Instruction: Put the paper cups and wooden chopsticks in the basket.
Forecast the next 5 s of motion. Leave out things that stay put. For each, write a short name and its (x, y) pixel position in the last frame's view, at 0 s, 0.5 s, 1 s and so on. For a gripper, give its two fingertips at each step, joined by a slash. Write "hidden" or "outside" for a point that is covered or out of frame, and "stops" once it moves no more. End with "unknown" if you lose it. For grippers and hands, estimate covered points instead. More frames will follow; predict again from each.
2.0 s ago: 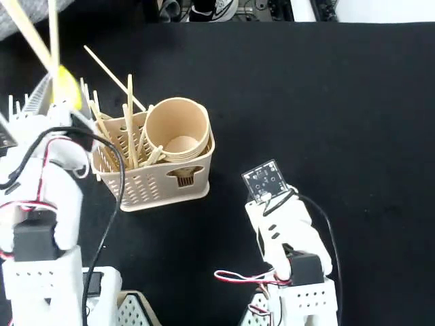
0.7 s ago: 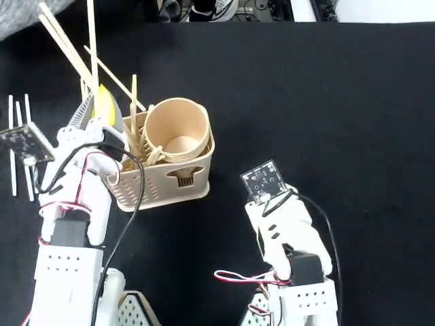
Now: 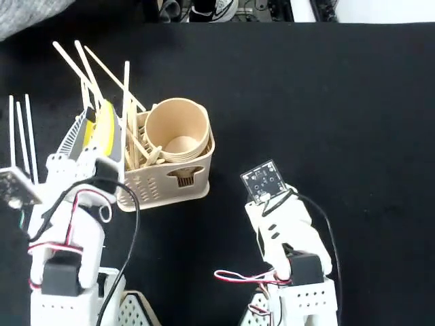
wooden chopstick: (124, 131) (124, 131) (124, 131) (124, 131) (124, 131) (124, 131) (124, 131) (108, 105) (100, 92) (105, 108) (111, 133)
left gripper: (89, 107)/(106, 101) (85, 111)/(103, 105) (46, 130)/(75, 118) (77, 131)/(108, 124) (109, 132)/(142, 129) (114, 128)/(136, 126) (119, 124)/(130, 123) (104, 123)/(112, 121) (99, 116)/(107, 113) (100, 117)/(116, 115) (97, 126)/(125, 124)

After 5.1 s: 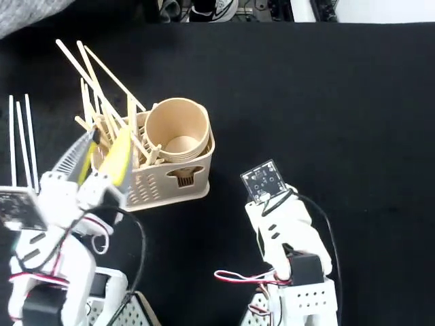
wooden chopstick: (104, 100) (104, 100) (104, 100) (104, 100) (104, 100) (103, 100) (98, 97) (92, 92) (93, 100) (120, 146) (127, 145)
wooden chopstick: (106, 105) (106, 105) (106, 105) (106, 105) (106, 105) (106, 105) (101, 101) (94, 95) (97, 102) (134, 144) (134, 144)
wooden chopstick: (112, 138) (114, 141) (115, 143) (115, 143) (116, 144) (116, 148) (115, 149) (115, 148) (114, 149) (111, 151) (109, 149)
left gripper: (96, 128)/(126, 126) (60, 105)/(96, 92) (58, 94)/(88, 82) (64, 89)/(93, 76) (76, 85)/(100, 73) (89, 82)/(101, 75) (86, 76)/(95, 71) (79, 69)/(87, 65) (72, 69)/(83, 65) (58, 91)/(84, 81) (18, 107)/(49, 91)

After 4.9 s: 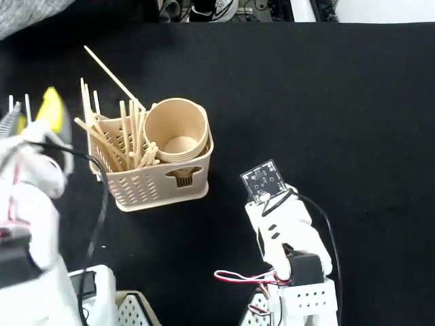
wooden chopstick: (13, 145) (13, 145) (13, 145) (12, 146) (8, 148) stops
wooden chopstick: (24, 151) (24, 151) (24, 151) (23, 151) (19, 150) (14, 149) (12, 148) (10, 148) stops
left gripper: (19, 104)/(51, 88) (13, 118)/(43, 105) (8, 133)/(35, 123) (3, 144)/(27, 137) (2, 142)/(18, 136) (0, 139)/(10, 134) (2, 141)/(12, 136) (3, 142)/(14, 138) (5, 143)/(15, 140) (6, 144)/(15, 141) (3, 141)/(9, 139)

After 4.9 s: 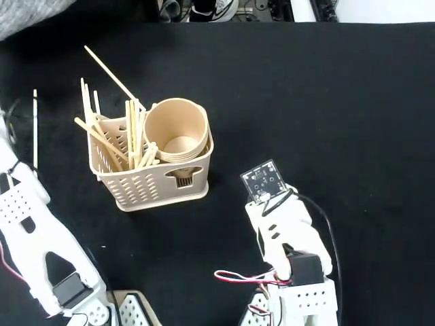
wooden chopstick: (5, 147) hidden hidden (48, 101) (72, 101) (107, 112) (133, 137) (138, 142) stops
wooden chopstick: (8, 148) hidden hidden (51, 112) (77, 111) (107, 118) (135, 138) (140, 143) stops
wooden chopstick: (35, 139) (35, 139) (35, 139) (35, 139) (35, 139) (35, 139) (35, 139) (35, 139) (35, 139) (35, 139) (26, 138)
left gripper: (3, 143)/(12, 141) (3, 133)/(5, 131) (18, 122)/(28, 119) (42, 112)/(51, 109) (68, 104)/(81, 101) (94, 107)/(116, 102) (37, 112)/(69, 99) (16, 112)/(48, 101) (16, 119)/(43, 111) (24, 137)/(46, 130) (27, 131)/(37, 128)

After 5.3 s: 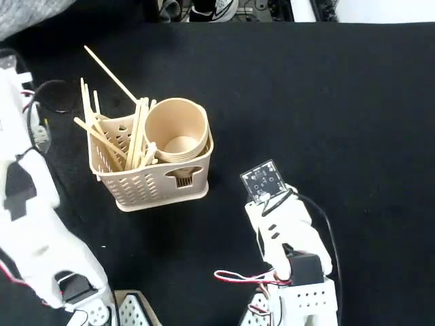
wooden chopstick: (133, 143) (133, 143) (133, 143) (133, 143) (132, 143) (132, 143) (132, 142) (131, 142) (129, 140) (128, 131) (130, 132)
wooden chopstick: (137, 143) (137, 143) (137, 143) (137, 143) (137, 143) (136, 142) (136, 142) (135, 141) (134, 138) (133, 130) (135, 131)
wooden chopstick: (109, 149) (109, 149) (109, 149) (109, 149) (109, 149) (109, 149) (109, 148) (108, 147) (108, 143) (111, 133) (114, 133)
wooden chopstick: (138, 142) (138, 142) (138, 142) (138, 142) (138, 142) (137, 141) (137, 141) (136, 140) (135, 138) (136, 129) (138, 131)
wooden chopstick: (140, 143) (140, 143) (140, 143) (140, 143) (140, 143) (139, 142) (139, 142) (138, 141) (137, 138) (138, 129) (140, 131)
wooden chopstick: hidden hidden hidden (107, 113) (134, 143) (134, 142) (134, 142) (133, 141) (132, 138) (132, 130) (134, 131)
beige plastic basket: (152, 158) (152, 158) (152, 158) (152, 158) (152, 158) (152, 158) (151, 157) (151, 157) (149, 155) (149, 150) (152, 151)
stack of paper cups: (176, 130) (176, 130) (176, 130) (176, 130) (176, 130) (176, 129) (175, 128) (174, 127) (172, 124) (172, 115) (175, 116)
left gripper: (34, 126)/(43, 123) (57, 119)/(66, 116) (79, 111)/(88, 108) (92, 108)/(106, 105) (70, 117)/(103, 113) (72, 115)/(101, 110) (74, 113)/(98, 108) (74, 111)/(94, 105) (65, 108)/(86, 103) (64, 114)/(83, 109) (78, 119)/(91, 114)

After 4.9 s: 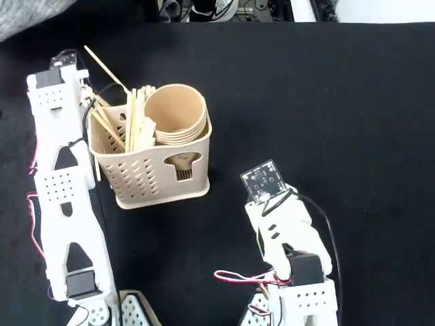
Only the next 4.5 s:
wooden chopstick: (129, 132) (131, 130) (133, 128) (139, 139) stops
wooden chopstick: (135, 132) (136, 130) (138, 127) (142, 138) stops
wooden chopstick: (113, 134) (115, 131) (117, 128) (121, 136) stops
wooden chopstick: (137, 131) (139, 129) (141, 127) (144, 138) stops
wooden chopstick: (139, 131) (141, 129) (144, 127) (146, 138) stops
wooden chopstick: (133, 132) (135, 130) (137, 127) (141, 138) stops
wooden chopstick: (87, 126) hidden hidden hidden (41, 87) (79, 93) (127, 108) (123, 137) (132, 142) (136, 141)
wooden chopstick: (91, 132) hidden hidden hidden (37, 133) stops
wooden chopstick: (99, 140) hidden hidden hidden (70, 141) stops
beige plastic basket: (152, 151) (154, 150) (156, 148) (158, 155) stops
stack of paper cups: (175, 116) (177, 115) (180, 114) (183, 126) stops
left gripper: (79, 119)/(92, 114) (73, 119)/(84, 114) (66, 118)/(76, 115) (51, 105)/(61, 102) (48, 104)/(58, 102) (80, 100)/(90, 98) (114, 110)/(132, 110) (65, 115)/(101, 110) (26, 129)/(62, 123) (16, 143)/(49, 138)

